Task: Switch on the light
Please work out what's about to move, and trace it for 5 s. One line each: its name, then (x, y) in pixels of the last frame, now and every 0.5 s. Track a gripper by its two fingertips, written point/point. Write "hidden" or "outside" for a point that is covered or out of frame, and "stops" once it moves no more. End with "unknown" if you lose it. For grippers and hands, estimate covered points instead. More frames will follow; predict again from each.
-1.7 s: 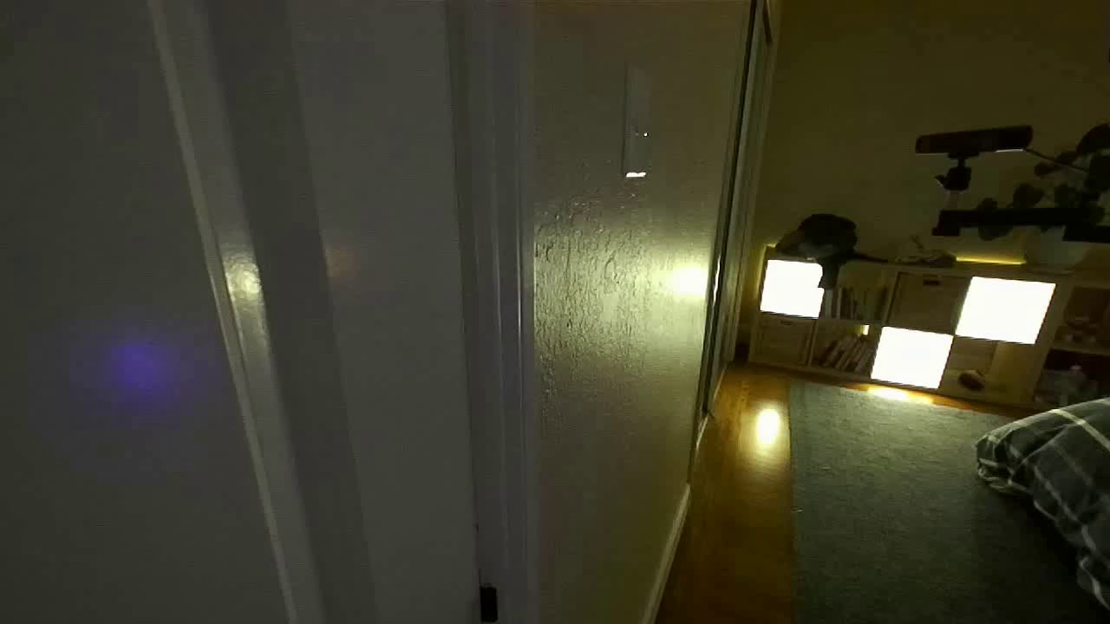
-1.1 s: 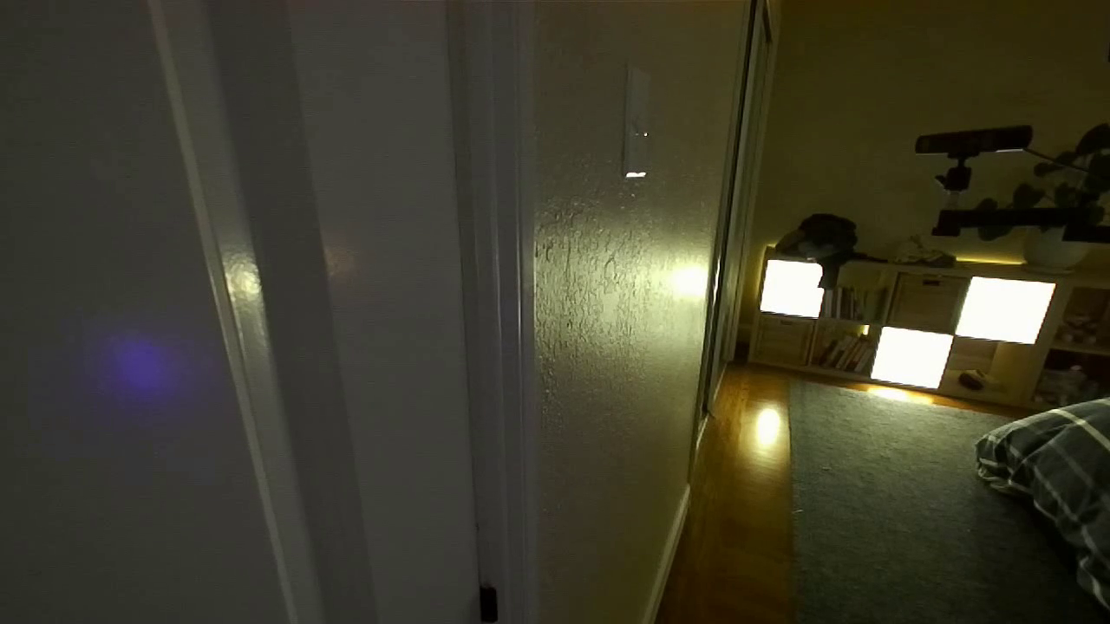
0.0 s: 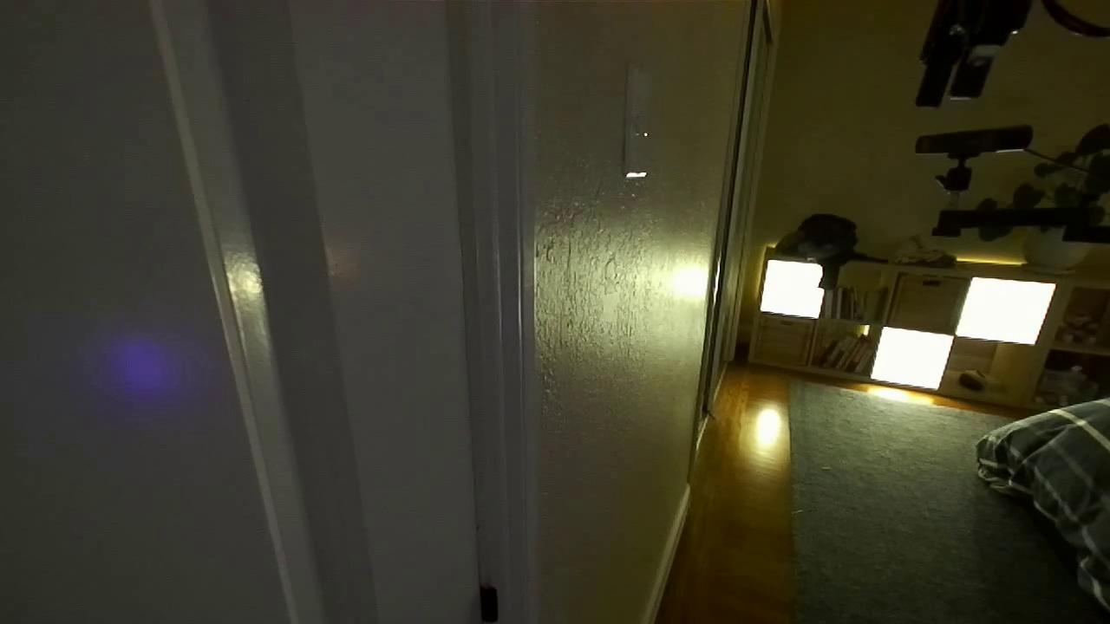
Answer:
gripper: (929, 107)/(963, 100) (873, 108)/(894, 98) (871, 111)/(891, 101) (800, 144)/(803, 141) (740, 152)/(734, 154) (695, 154)/(692, 154) (667, 155)/(665, 154) (648, 154)/(646, 154) (646, 148)/(644, 147) (648, 121)/(646, 120) (658, 125)/(656, 124)

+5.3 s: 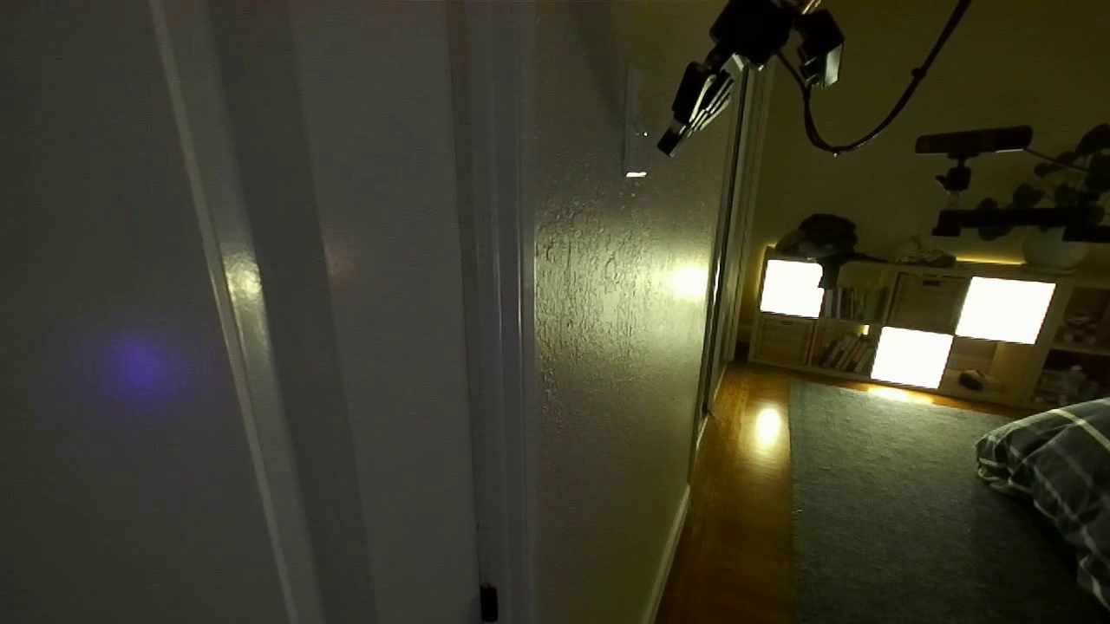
gripper: (664, 152)/(663, 152) (662, 151)/(660, 151) (656, 143)/(654, 143) (649, 144)/(647, 143) (652, 133)/(650, 132) (652, 126)/(650, 125) (713, 141)/(713, 140) (814, 171)/(815, 169) (862, 199)/(863, 197) stops

